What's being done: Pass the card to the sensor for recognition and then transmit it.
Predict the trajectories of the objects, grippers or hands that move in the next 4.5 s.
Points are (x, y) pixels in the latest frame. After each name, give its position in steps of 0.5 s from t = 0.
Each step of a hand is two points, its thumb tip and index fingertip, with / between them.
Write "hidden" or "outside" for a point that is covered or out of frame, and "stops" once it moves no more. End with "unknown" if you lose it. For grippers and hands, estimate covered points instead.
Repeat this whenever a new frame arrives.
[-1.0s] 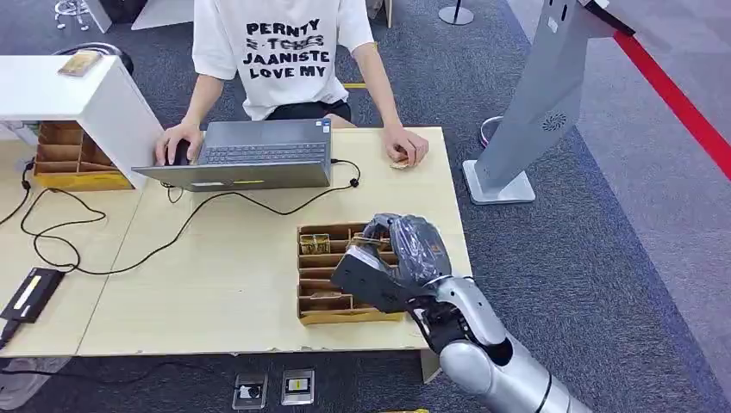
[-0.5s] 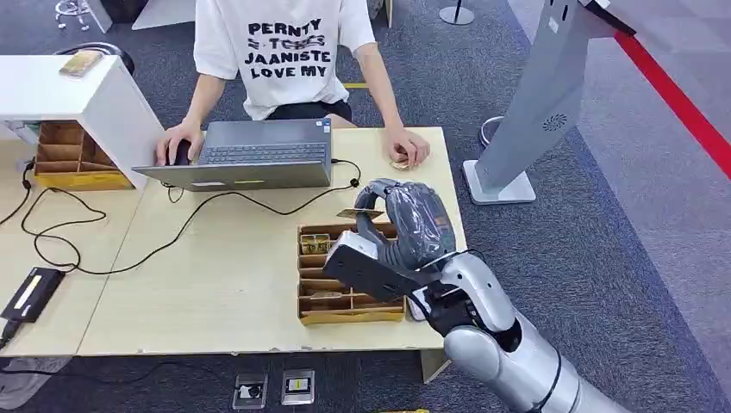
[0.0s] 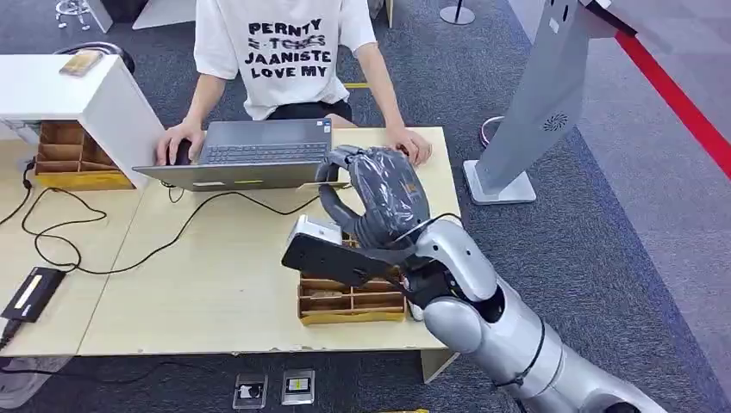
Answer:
gold card: (326, 185) (292, 148) (300, 112) (326, 108) (343, 109) (349, 112) hidden hidden hidden hidden
robot hand: (324, 189)/(322, 179) (294, 151)/(290, 139) (302, 115)/(298, 102) (328, 113)/(324, 97) (346, 114)/(343, 93) (350, 118)/(350, 76) (345, 128)/(358, 66) (344, 147)/(369, 83) (342, 166)/(381, 99) (342, 178)/(388, 110)
human hand on the right: (397, 156)/(411, 163) (399, 154)/(412, 159) (385, 130)/(397, 139) (338, 107)/(349, 116) (342, 106)/(354, 117) (373, 112)/(385, 121) (408, 122)/(422, 129) (405, 131)/(418, 139) (402, 141)/(415, 148) (400, 146)/(412, 154)

